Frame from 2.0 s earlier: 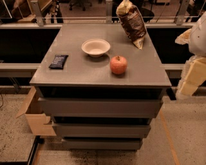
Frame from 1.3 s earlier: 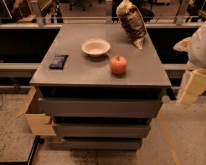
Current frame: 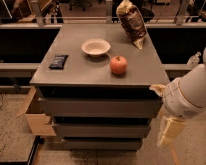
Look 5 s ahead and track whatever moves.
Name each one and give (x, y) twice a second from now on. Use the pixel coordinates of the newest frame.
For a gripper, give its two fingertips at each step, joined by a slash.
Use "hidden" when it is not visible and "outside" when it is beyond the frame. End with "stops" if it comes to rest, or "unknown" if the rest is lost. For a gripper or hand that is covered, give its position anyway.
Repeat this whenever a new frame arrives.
robot gripper: (150, 88)/(161, 145) (146, 90)/(156, 144) (142, 93)/(152, 141) (139, 94)/(147, 140) (136, 95)/(143, 139) (134, 95)/(140, 138) (132, 95)/(137, 136) (132, 95)/(136, 132) (132, 96)/(134, 125) (131, 98)/(131, 118) (132, 100)/(131, 117)

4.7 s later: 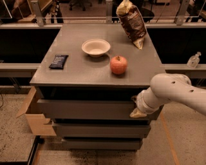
grey drawer: (100, 108) (100, 109) (100, 111) (100, 114) (100, 115) (100, 116) (100, 117) (100, 119) (100, 122) (100, 125) (100, 129)
robot gripper: (131, 98)/(131, 116) (132, 101)/(131, 117) (132, 104)/(132, 119) (132, 111)/(133, 124) (133, 113)/(134, 126) (133, 114)/(135, 127) (135, 116)/(136, 130) (136, 121)/(137, 135) (138, 125)/(139, 140) (141, 130)/(141, 146) (144, 136)/(144, 152)

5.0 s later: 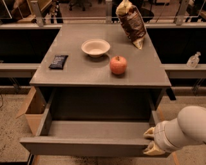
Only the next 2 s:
robot gripper: (144, 136)/(144, 152) (144, 136)/(144, 152) (144, 136)/(144, 152) (144, 131)/(146, 155) (147, 119)/(154, 164)

